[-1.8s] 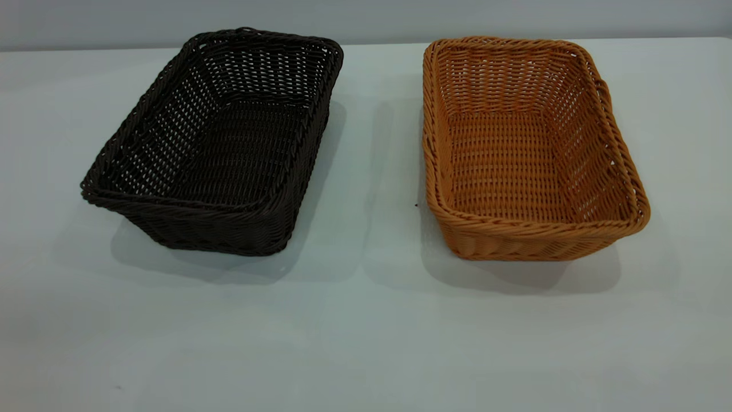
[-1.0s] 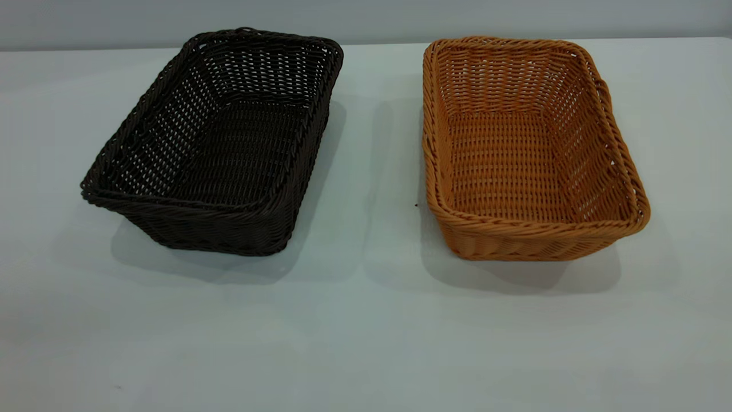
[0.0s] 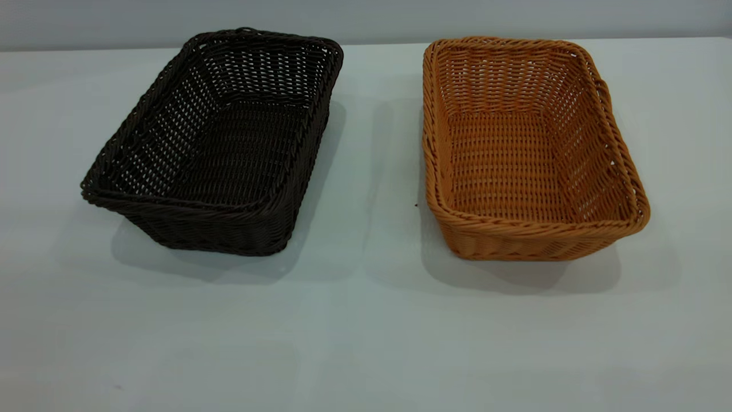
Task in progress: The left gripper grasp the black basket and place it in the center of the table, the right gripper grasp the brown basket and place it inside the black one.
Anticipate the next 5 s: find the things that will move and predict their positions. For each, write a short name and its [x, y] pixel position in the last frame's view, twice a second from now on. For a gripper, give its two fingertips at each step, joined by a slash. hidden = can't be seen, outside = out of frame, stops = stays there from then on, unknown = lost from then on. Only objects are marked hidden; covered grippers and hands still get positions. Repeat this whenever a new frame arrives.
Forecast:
black wicker basket: [217, 142] [217, 142] [217, 142] [217, 142] [217, 137] [215, 119] [214, 100] [229, 104] [293, 142] [336, 184] [344, 200]
brown wicker basket: [527, 150] [527, 150] [527, 150] [527, 150] [522, 150] [499, 148] [476, 146] [529, 94] [643, 6] [648, 1] [615, 17]
robot's left gripper: outside outside outside/[41, 6] [125, 80]/[167, 83] [175, 120]/[198, 123] [190, 63]/[196, 64] [185, 27]/[191, 28] [184, 43]/[189, 45] [319, 73]/[320, 78] [395, 127]/[395, 134] [379, 69]/[386, 99]
robot's right gripper: outside outside outside outside [678, 88]/outside [539, 210]/[589, 257] [511, 218]/[539, 263] [590, 171]/[594, 176] [725, 39]/[728, 45] [731, 12]/outside outside

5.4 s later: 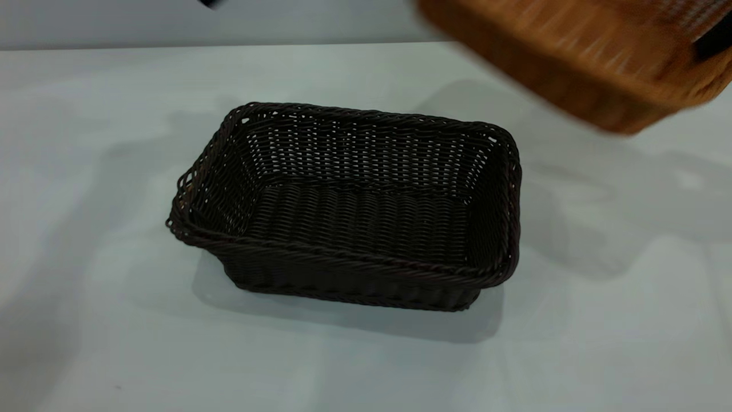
brown wicker basket: [583, 32] [421, 97] [361, 145] [361, 155] [360, 165] stops
robot's left gripper: outside/[225, 5] outside outside outside outside outside outside stops
robot's right gripper: [695, 53]/[698, 59] [557, 114]/[563, 118] [507, 167]/[512, 170] [506, 179]/[514, 183] [490, 151]/[529, 162] outside outside stops

